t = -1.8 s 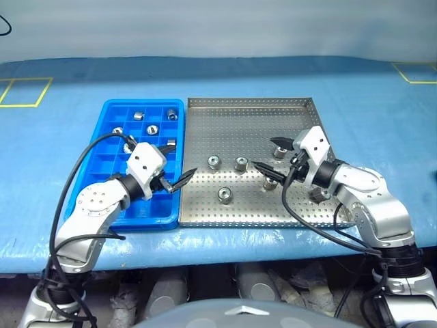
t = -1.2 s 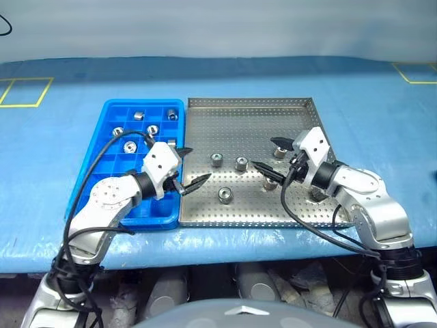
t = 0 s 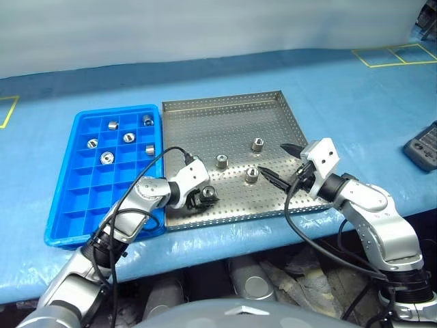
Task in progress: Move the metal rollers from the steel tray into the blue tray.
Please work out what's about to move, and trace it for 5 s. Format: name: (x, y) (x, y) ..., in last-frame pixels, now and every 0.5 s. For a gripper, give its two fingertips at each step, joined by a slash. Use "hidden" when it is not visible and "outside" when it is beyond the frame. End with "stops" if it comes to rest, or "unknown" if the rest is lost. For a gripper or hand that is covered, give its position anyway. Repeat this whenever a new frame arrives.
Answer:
metal roller: (209, 193) (207, 191) (172, 164) (102, 157) hidden hidden hidden (81, 182) (75, 186) stops
metal roller: (197, 161) (197, 161) (199, 160) (232, 161) (232, 161) (232, 161) (226, 161) (203, 161) (192, 162) (190, 159) (194, 149)
metal roller: (222, 161) (222, 161) (223, 161) (256, 166) (256, 166) (256, 167) (250, 165) (227, 162) (218, 161) stops
metal roller: (252, 175) (252, 175) (253, 175) (285, 189) (285, 189) (285, 189) (279, 187) (258, 177) (248, 175) stops
metal roller: (257, 144) (257, 144) (259, 144) (299, 157) (299, 157) (299, 157) (292, 155) (264, 147) (253, 144) stops
left gripper: (207, 180)/(219, 199) (211, 184)/(218, 195) (175, 155)/(185, 165) (96, 152)/(112, 154) (109, 143)/(130, 146) (122, 135)/(148, 138) (161, 126)/(188, 134) (195, 142)/(211, 160) (195, 154)/(206, 165) (193, 154)/(200, 163) (197, 144)/(204, 152)
right gripper: (280, 146)/(257, 167) (279, 144)/(256, 165) (253, 153)/(236, 176) (229, 146)/(216, 172) (231, 146)/(219, 172) (234, 147)/(221, 173) (244, 148)/(228, 173) (269, 156)/(251, 179) (272, 153)/(253, 175) (270, 150)/(250, 173) (266, 149)/(247, 172)

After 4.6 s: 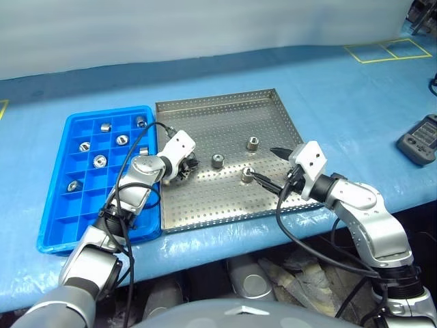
metal roller: (74, 187) (76, 185) hidden (121, 158) (120, 159) (115, 161) (103, 167) (74, 187) (69, 191) stops
metal roller: (190, 159) (195, 147) (130, 146) (94, 189) hidden hidden (95, 207) (70, 231) (66, 236) stops
metal roller: (218, 161) (219, 161) (225, 161) (255, 167) (254, 167) (251, 166) (242, 164) (218, 161) (214, 161) stops
metal roller: (248, 174) (249, 175) (256, 176) (283, 189) (283, 188) (280, 186) (271, 182) (249, 174) (244, 174) stops
metal roller: (253, 143) (255, 143) (262, 145) (298, 157) hidden hidden (281, 151) (253, 143) (248, 143) stops
left gripper: (193, 154)/(199, 162) (197, 141)/(206, 150) (130, 139)/(143, 148) (90, 183)/(109, 189) (116, 167)/(138, 175) (150, 144)/(174, 156) (190, 128)/(212, 146) (215, 145)/(231, 163) (213, 152)/(224, 167) (213, 154)/(221, 167) (213, 153)/(219, 165)
right gripper: (270, 149)/(250, 172) (266, 149)/(246, 172) (244, 150)/(228, 176) (225, 152)/(213, 180) (232, 153)/(219, 181) (243, 153)/(229, 180) (255, 156)/(238, 181) (262, 159)/(242, 183) (262, 158)/(243, 182) (260, 156)/(241, 180) (256, 155)/(237, 180)

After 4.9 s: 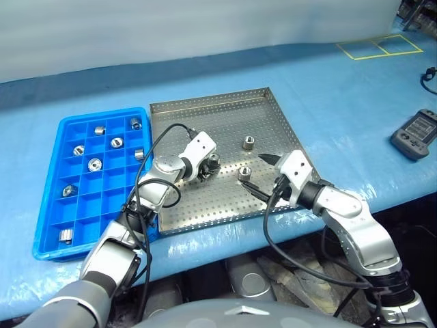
metal roller: (70, 191) (70, 191) hidden (119, 159) (117, 161) (115, 161) (102, 169) (91, 176) (91, 176) (91, 175) (99, 170)
metal roller: (66, 236) (66, 236) (86, 216) hidden hidden hidden (91, 212) (84, 217) (84, 217) (85, 216) hidden
metal roller: (214, 161) (206, 155) (135, 153) (116, 178) (124, 176) hidden (114, 189) (107, 194) hidden hidden (114, 188)
metal roller: (244, 174) (244, 174) (262, 178) hidden hidden (279, 187) (269, 183) (261, 178) (262, 174) (264, 168) (239, 155)
metal roller: (249, 143) (249, 143) (271, 148) (295, 156) (293, 156) hidden (276, 150) (268, 147) (268, 147) (269, 147) (277, 151)
left gripper: (214, 154)/(221, 166) (206, 148)/(212, 160) (132, 147)/(145, 157) (110, 172)/(127, 181) (125, 165)/(143, 175) (161, 142)/(186, 159) (201, 146)/(221, 171) (208, 154)/(226, 180) (202, 156)/(221, 181) (193, 155)/(213, 181) (159, 162)/(183, 183)
right gripper: (257, 155)/(238, 180) (251, 154)/(234, 179) (236, 152)/(221, 179) (226, 155)/(213, 182) (232, 153)/(218, 180) (252, 139)/(233, 163) (277, 150)/(254, 168) (274, 161)/(251, 174) (268, 162)/(248, 172) (267, 160)/(250, 167) (240, 147)/(225, 156)

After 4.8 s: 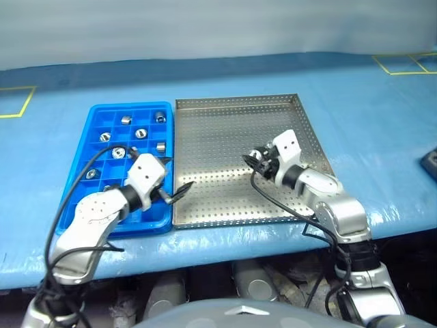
metal roller: (93, 174) (109, 165) (126, 155) (125, 155) (118, 159) (105, 167) (85, 180) (72, 189) (71, 190) (76, 186) (79, 185)
metal roller: hidden hidden (116, 190) hidden hidden hidden (78, 222) (68, 232) (68, 233) (72, 229) (74, 227)
metal roller: (109, 191) (123, 183) (137, 175) hidden hidden hidden (101, 197) (90, 206) (90, 206) (94, 203) (96, 202)
metal roller: (256, 156) (214, 153) (171, 151) hidden hidden hidden (129, 171) (121, 180) (121, 180) (124, 178) (125, 176)
metal roller: hidden hidden (344, 215) hidden hidden hidden (300, 184) (290, 176) (291, 175) (297, 178) (299, 179)
metal roller: (270, 148) (287, 155) (305, 163) hidden hidden hidden (263, 146) (249, 143) (249, 143) (254, 144) (256, 144)
left gripper: (173, 159)/(194, 181) (138, 168)/(166, 186) (104, 177)/(139, 192) (120, 166)/(154, 181) (157, 146)/(186, 163) (191, 137)/(215, 157) (212, 143)/(231, 167) (215, 146)/(233, 170) (215, 147)/(232, 171) (212, 148)/(229, 172) (211, 148)/(229, 171)
right gripper: (258, 148)/(242, 156) (213, 145)/(200, 155) (169, 142)/(159, 155) (190, 135)/(178, 149) (239, 123)/(219, 136) (283, 128)/(257, 140) (309, 153)/(282, 163) (315, 166)/(289, 173) (305, 166)/(279, 171) (301, 168)/(277, 171) (300, 170)/(280, 174)

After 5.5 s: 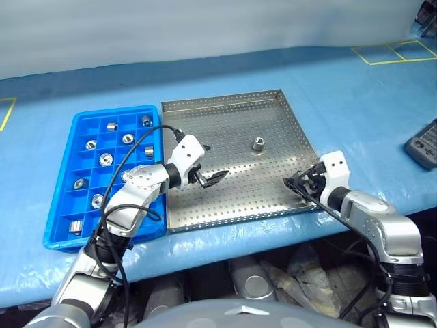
metal roller: (81, 184) (81, 183) (81, 183) (99, 172) (126, 155) (128, 154) (128, 154) (109, 164) (94, 172) stops
metal roller: (76, 226) hidden hidden hidden (114, 193) (115, 190) hidden (89, 212) (87, 213) stops
metal roller: (98, 201) hidden hidden hidden (138, 176) (140, 174) (139, 174) hidden hidden (108, 193) (109, 192)
metal roller: (127, 176) hidden hidden hidden (169, 160) (169, 159) (170, 159) hidden hidden (138, 169) (139, 169)
metal roller: (300, 180) (286, 169) (267, 155) (218, 157) (168, 178) (152, 191) (153, 199) hidden hidden hidden hidden
metal roller: (258, 144) (259, 144) (259, 144) hidden (305, 162) (306, 163) (306, 163) (290, 157) (276, 152) (270, 149) (273, 149)
left gripper: (210, 148)/(229, 171) (197, 148)/(216, 171) (180, 149)/(201, 172) (127, 161)/(155, 179) (81, 184)/(117, 196) (85, 182)/(121, 195) (111, 166)/(146, 181) (171, 142)/(197, 164) (199, 137)/(219, 161) (195, 144)/(216, 167) (195, 144)/(216, 167)
right gripper: (300, 172)/(283, 179) (286, 161)/(270, 169) (270, 147)/(254, 156) (218, 149)/(207, 162) (165, 169)/(159, 186) (150, 178)/(141, 197) (181, 141)/(168, 164) (250, 130)/(231, 142) (278, 138)/(257, 145) (272, 137)/(254, 146) (273, 140)/(255, 149)

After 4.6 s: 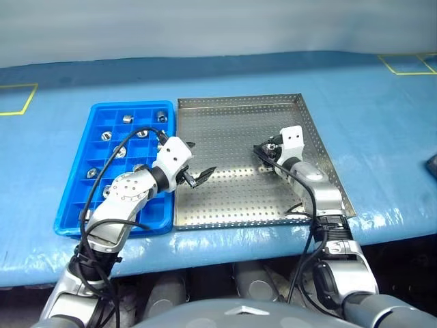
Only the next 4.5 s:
metal roller: (93, 173) (92, 173) (90, 175) (117, 160) (128, 154) (122, 156) (109, 163) (97, 170) stops
metal roller: (86, 215) (85, 215) hidden (113, 194) (116, 190) hidden hidden hidden hidden hidden
metal roller: (109, 191) (109, 192) hidden (136, 176) (140, 174) hidden hidden hidden hidden hidden
metal roller: (139, 169) (139, 169) hidden (167, 161) (170, 159) hidden hidden hidden hidden hidden
metal roller: hidden hidden (126, 216) (147, 203) (154, 198) (150, 200) (140, 206) (131, 211) stops
metal roller: (271, 149) (273, 149) (255, 137) (194, 154) (185, 171) (179, 179) (166, 181) (157, 184) stops
left gripper: (195, 144)/(216, 167) (195, 144)/(216, 167) (165, 149)/(187, 172) (112, 176)/(145, 193) (101, 182)/(137, 197) (126, 166)/(158, 182) (169, 139)/(194, 159) (166, 141)/(191, 159) (161, 142)/(187, 161) (162, 143)/(187, 162)
right gripper: (272, 139)/(253, 146) (273, 140)/(255, 150) (258, 130)/(240, 138) (193, 146)/(180, 160) (178, 156)/(165, 175) (210, 149)/(193, 167) (264, 131)/(240, 146) (271, 130)/(249, 148) (264, 134)/(244, 154) (262, 133)/(242, 154)

